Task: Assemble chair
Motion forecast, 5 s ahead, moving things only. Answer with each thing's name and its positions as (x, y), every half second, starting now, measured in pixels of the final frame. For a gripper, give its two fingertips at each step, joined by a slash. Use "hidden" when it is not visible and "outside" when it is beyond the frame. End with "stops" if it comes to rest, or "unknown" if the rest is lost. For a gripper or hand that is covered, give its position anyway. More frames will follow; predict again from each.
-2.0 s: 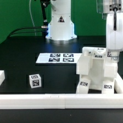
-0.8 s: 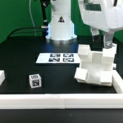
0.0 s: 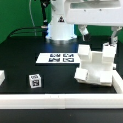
white chair assembly: (96, 66) (96, 66) (96, 67) (97, 70) (99, 69) (99, 69) (99, 69) (99, 69) (99, 69) (101, 69) (100, 69)
white tagged cube nut: (110, 49) (110, 49) (109, 48) (107, 48) (110, 50) (110, 50) (110, 50) (110, 50) (110, 50) (113, 50) (113, 51)
gripper: (90, 40)/(110, 43) (86, 42)/(111, 41) (85, 46)/(109, 45) (89, 51)/(114, 51) (96, 60)/(122, 60) (99, 54)/outside (99, 46)/outside (102, 51)/outside (104, 52)/outside (107, 51)/(117, 50) (107, 52)/(116, 52)

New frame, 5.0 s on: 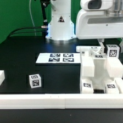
white chair assembly: (100, 69) (96, 69) stops
white tagged cube nut: (113, 51) (111, 51) stops
gripper: (107, 52)/(116, 52) (106, 55)/(116, 56) (106, 54)/(116, 56) (100, 53)/(122, 57) (76, 44)/(100, 45) (64, 49)/(88, 47) (51, 54)/(72, 48) (40, 66)/(51, 56) (34, 71)/(39, 60) (29, 82)/(33, 70) (33, 86)/(37, 73)

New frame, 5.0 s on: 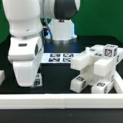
white tagged cube nut: (36, 80) (34, 77) (27, 70) (24, 65) (27, 64) (28, 64) (29, 64) stops
gripper: (33, 86)/(37, 73) (33, 82)/(35, 77) (17, 71)/(22, 66) (16, 69)/(24, 66) (22, 64)/(30, 64) (28, 65)/(35, 65) (25, 64)/(39, 64) (17, 67)/(34, 65) (17, 69)/(35, 67) (18, 64)/(35, 64) (23, 64)/(39, 65)

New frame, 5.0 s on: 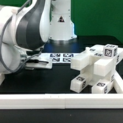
white tagged cube nut: (30, 64) (32, 65) (38, 46) (35, 49) (57, 32) (71, 32) (79, 41) (81, 44) (81, 46) (73, 49) (80, 40)
gripper: (23, 64)/(39, 65) (28, 65)/(34, 65) (34, 48)/(42, 47) (31, 49)/(40, 49) (57, 30)/(66, 29) (65, 33)/(75, 32) (75, 42)/(85, 41) (84, 41)/(94, 40) (82, 44)/(92, 44) (67, 49)/(77, 49) (72, 42)/(82, 42)

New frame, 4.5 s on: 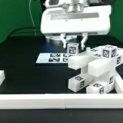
white tagged cube nut: (73, 49) (80, 40) (89, 40) (90, 42) (86, 45) (86, 45) stops
gripper: (67, 49)/(77, 49) (72, 42)/(82, 42) (85, 39)/(94, 39) (86, 43)/(95, 42) (82, 45)/(91, 45) (82, 45)/(91, 45) (76, 46)/(97, 46) (81, 44)/(104, 42) (77, 44)/(99, 41) (76, 46)/(98, 44) (78, 47)/(96, 46)

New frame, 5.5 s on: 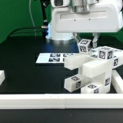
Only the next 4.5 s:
white tagged cube nut: (106, 53) (101, 55) (100, 55) (100, 55) (100, 55) (100, 55) (99, 55) (100, 55) (101, 55) (101, 55)
white tagged cube nut: (85, 46) (85, 46) (85, 46) (85, 46) (86, 46) (86, 46) (86, 46) (88, 46) (89, 46) (89, 46)
gripper: (83, 47)/(92, 47) (85, 46)/(92, 47) (81, 46)/(96, 48) (74, 46)/(97, 44) (76, 47)/(97, 44) (82, 47)/(94, 45) (82, 47)/(92, 46) (82, 47)/(90, 47) (85, 46)/(89, 48) (85, 47)/(89, 48)

